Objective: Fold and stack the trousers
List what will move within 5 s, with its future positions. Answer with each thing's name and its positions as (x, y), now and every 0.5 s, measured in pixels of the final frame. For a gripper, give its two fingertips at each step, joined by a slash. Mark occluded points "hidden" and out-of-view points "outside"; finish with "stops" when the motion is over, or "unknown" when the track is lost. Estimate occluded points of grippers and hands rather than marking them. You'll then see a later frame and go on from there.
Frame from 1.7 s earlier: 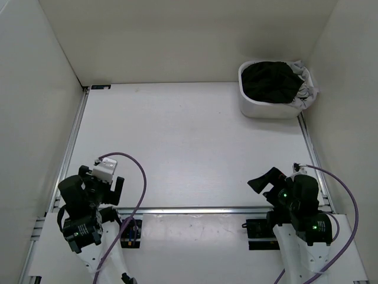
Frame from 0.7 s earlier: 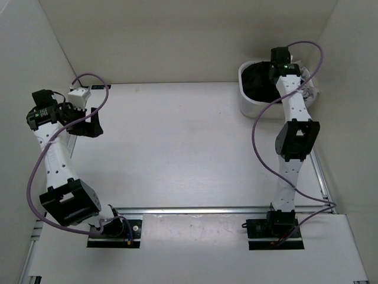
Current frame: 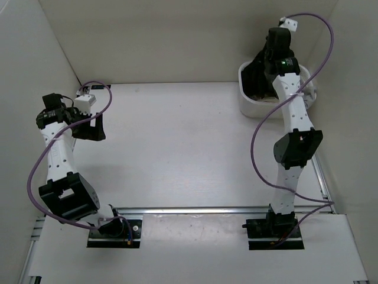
black trousers: (267, 72) (266, 77) (265, 81) (265, 81) (260, 75) (249, 63) (207, 78) (183, 133) (165, 175) stops
grey garment: (301, 88) (280, 91) (269, 91) (267, 90) (266, 89) hidden hidden hidden (266, 89) stops
robot's left gripper: (87, 134)/(105, 136) (94, 133)/(110, 134) (94, 133)/(110, 135) (97, 139)/(112, 139) (97, 141)/(112, 141) (97, 140)/(112, 141) (84, 128)/(102, 131) (78, 126)/(97, 132) (95, 174)/(108, 185) (72, 163)/(91, 165) (72, 162)/(90, 161)
robot's right gripper: (267, 55)/(267, 55) (292, 36)/(292, 36) (279, 61)/(296, 70) (263, 71)/(282, 76) (260, 77)/(266, 79) (250, 48)/(250, 48) (219, 15)/(219, 15) (197, 137)/(209, 137) (202, 127)/(218, 126) (188, 110)/(202, 109) (172, 123)/(187, 121)

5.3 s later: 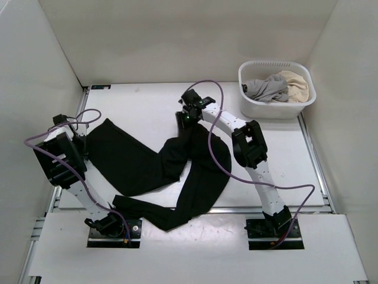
black trousers: (164, 172) (170, 171) (172, 173) (173, 173) (177, 168) (183, 163) (201, 137) (188, 146) (195, 132) (199, 110) (196, 130)
robot's left gripper: (84, 159)/(88, 159) (90, 163)/(90, 163) (92, 167)/(96, 167) (83, 153)/(95, 152) (80, 155)/(96, 153) (87, 146)/(87, 146) (70, 106)/(70, 106) (76, 124)/(76, 124) (81, 118)/(81, 118) (63, 63)/(63, 63) (90, 130)/(90, 130)
robot's right gripper: (180, 137)/(186, 136) (219, 123)/(219, 123) (249, 166)/(261, 168) (247, 154)/(263, 164) (238, 156)/(251, 167) (246, 136)/(247, 136) (281, 78)/(281, 78) (273, 123)/(273, 123) (261, 122)/(261, 123) (300, 37)/(300, 37) (275, 145)/(275, 146)

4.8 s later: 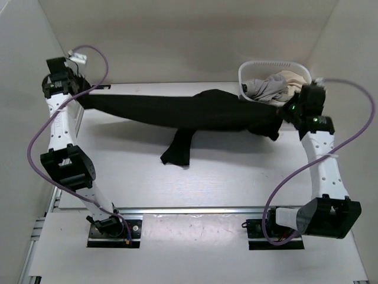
black trousers: (192, 115) (201, 150) (203, 159) (200, 165) (198, 167) (198, 167) (198, 167) (198, 162) (195, 162) stops
robot's left gripper: (77, 93)/(77, 93) (91, 162)/(91, 162) (83, 154)/(83, 154) (71, 153)/(87, 158) (76, 169)/(91, 173) (74, 170)/(90, 173) (81, 182)/(92, 184) (80, 181)/(92, 183) (77, 124)/(91, 128) (150, 108)/(161, 119) (159, 122)/(160, 124)
robot's right gripper: (279, 109)/(279, 109) (282, 171)/(282, 172) (296, 167)/(296, 167) (288, 162)/(303, 178) (200, 111)/(218, 111) (179, 144)/(195, 142) (192, 132)/(192, 132) (181, 82)/(181, 82) (176, 105)/(188, 108) (264, 123)/(280, 132) (270, 158)/(282, 165)

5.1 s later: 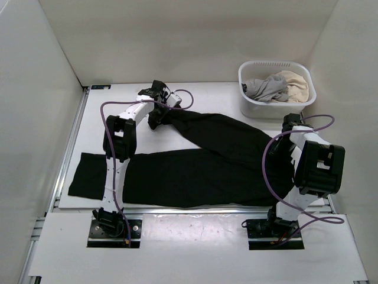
black trousers: (195, 164) (193, 166) (193, 166) (192, 166) (190, 165) (186, 160) (186, 161) (185, 161) (181, 162) (178, 164) (178, 164)
robot's left gripper: (158, 123)/(158, 123) (146, 129)/(156, 139) (132, 97)/(146, 103) (145, 119)/(146, 119) (116, 105)/(116, 105) (94, 119)/(94, 119) (102, 140)/(102, 140) (99, 139)/(99, 139) (87, 118)/(87, 118) (88, 130)/(88, 130) (90, 133)/(90, 133)
robot's right gripper: (272, 161)/(277, 164) (270, 156)/(281, 162) (275, 135)/(289, 144) (271, 142)/(284, 151) (280, 146)/(280, 146) (285, 142)/(288, 144) (282, 147)/(294, 161) (278, 153)/(285, 165) (290, 149)/(290, 149) (276, 135)/(286, 147) (263, 144)/(272, 156)

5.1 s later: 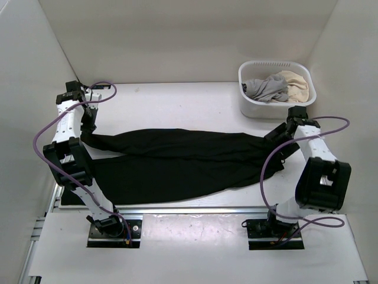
black trousers: (178, 164) (178, 163) (178, 163) (178, 163) (179, 164) (183, 170) (184, 172) (182, 172) (182, 172) (183, 172) (188, 172)
robot's left gripper: (90, 133)/(90, 133) (90, 133)/(90, 133) (89, 134)/(89, 134) (89, 134)/(89, 134) (84, 131)/(84, 131) (79, 183)/(79, 183) (81, 198)/(89, 199) (60, 193)/(74, 190) (67, 182)/(78, 179) (78, 190)/(78, 190) (75, 168)/(75, 168)
robot's right gripper: (265, 144)/(275, 157) (263, 158)/(271, 168) (272, 143)/(277, 150) (270, 143)/(278, 153) (277, 145)/(277, 145) (280, 173)/(280, 173) (279, 175)/(279, 175) (280, 172)/(280, 172) (281, 172)/(281, 172) (283, 172)/(283, 172) (293, 176)/(293, 176)

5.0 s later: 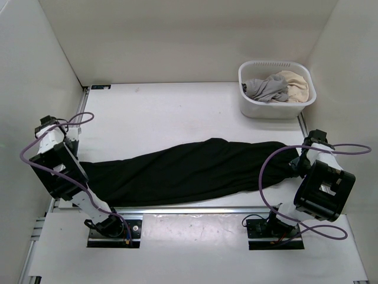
robot's left gripper: (75, 168)/(75, 168) (80, 181)/(91, 181) (85, 179)/(85, 179) (76, 158)/(77, 158) (69, 165)/(85, 165) (80, 194)/(95, 193) (86, 191)/(87, 191) (73, 186)/(73, 186) (74, 204)/(80, 205) (63, 194)/(78, 197) (74, 185)/(91, 186)
robot's right gripper: (293, 176)/(293, 176) (293, 177)/(293, 177) (294, 176)/(294, 176) (294, 176)/(294, 176) (292, 172)/(296, 177) (289, 171)/(298, 181) (288, 171)/(298, 183) (286, 173)/(296, 185) (284, 171)/(298, 187) (289, 165)/(302, 182) (279, 157)/(291, 173)

